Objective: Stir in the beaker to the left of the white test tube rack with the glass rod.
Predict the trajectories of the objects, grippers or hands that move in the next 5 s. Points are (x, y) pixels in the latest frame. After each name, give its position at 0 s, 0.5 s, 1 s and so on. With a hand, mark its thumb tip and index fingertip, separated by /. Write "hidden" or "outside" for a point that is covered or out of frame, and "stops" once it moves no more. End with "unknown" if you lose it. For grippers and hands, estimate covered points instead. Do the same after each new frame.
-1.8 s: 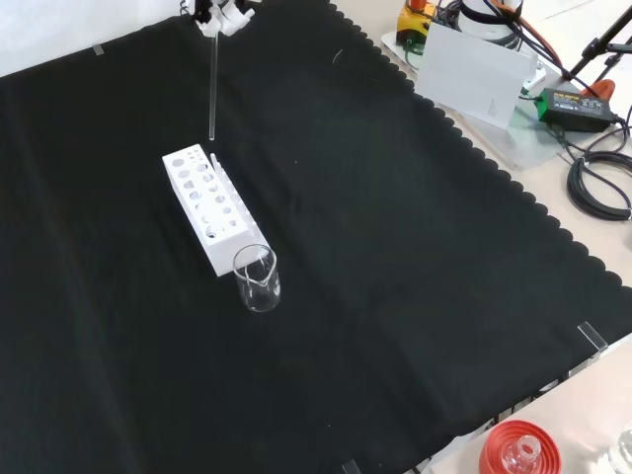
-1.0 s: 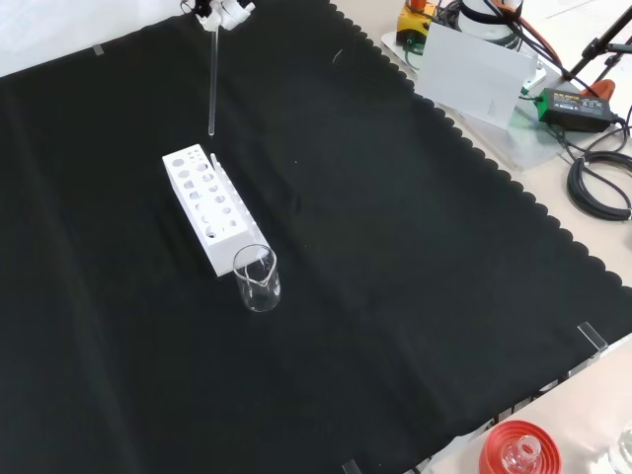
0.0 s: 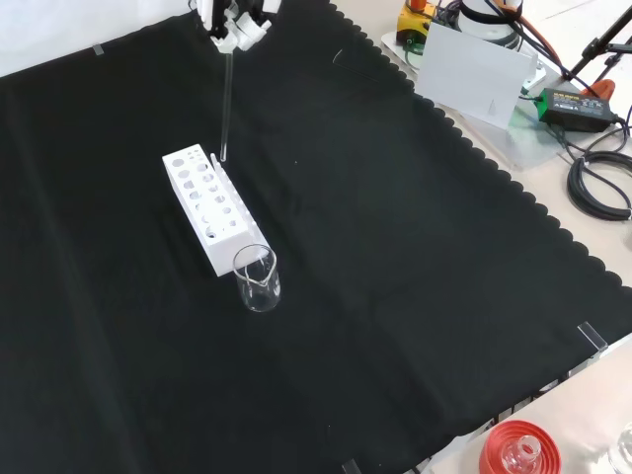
glass rod: (227, 92) (243, 107) (265, 132) (281, 154) (270, 161) (262, 169) (263, 183) (266, 202) (269, 216) (272, 227) (273, 236)
five-fingered robot hand: (236, 42)/(226, 48) (253, 54)/(243, 60) (276, 80)/(267, 86) (293, 102)/(284, 108) (280, 111)/(271, 117) (272, 120)/(263, 126) (272, 136)/(264, 142) (275, 157)/(266, 164) (277, 173)/(268, 180) (279, 186)/(271, 193) (279, 196)/(272, 202)

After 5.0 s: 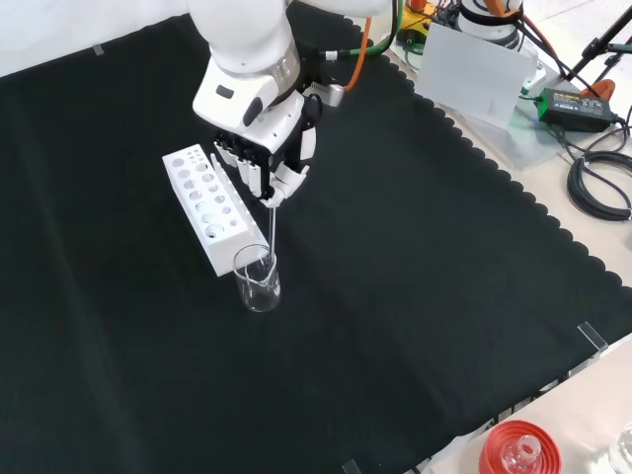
glass rod: (273, 236) (253, 238) (245, 226) (258, 221) (269, 224) (275, 231) (271, 235) (266, 232) (267, 225) (275, 223) (280, 224)
five-fingered robot hand: (279, 196)/(272, 202) (257, 196)/(249, 202) (247, 185)/(239, 192) (262, 181)/(254, 188) (277, 185)/(269, 192) (286, 193)/(278, 200) (280, 196)/(272, 203) (273, 193)/(265, 199) (274, 185)/(266, 192) (287, 184)/(279, 190) (298, 184)/(290, 191)

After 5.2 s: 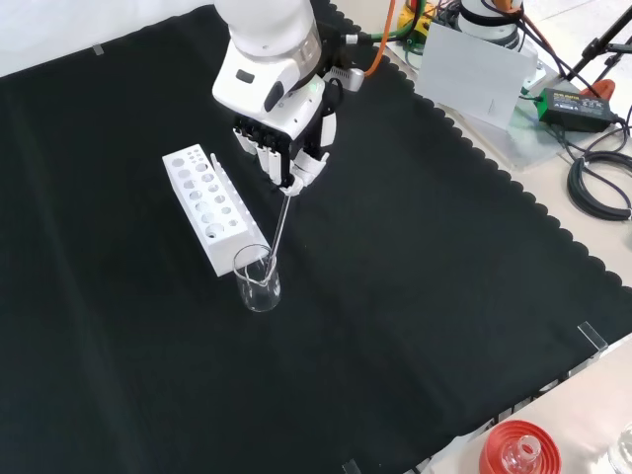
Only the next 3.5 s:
glass rod: (280, 224) (279, 227) (274, 243) (275, 244) (265, 238) (256, 233) (249, 229) (252, 222)
five-fingered robot hand: (298, 184)/(290, 191) (294, 189)/(286, 196) (289, 205)/(281, 212) (290, 206)/(282, 213) (275, 199)/(267, 206) (259, 193)/(251, 199) (252, 188)/(244, 195) (255, 181)/(247, 188)

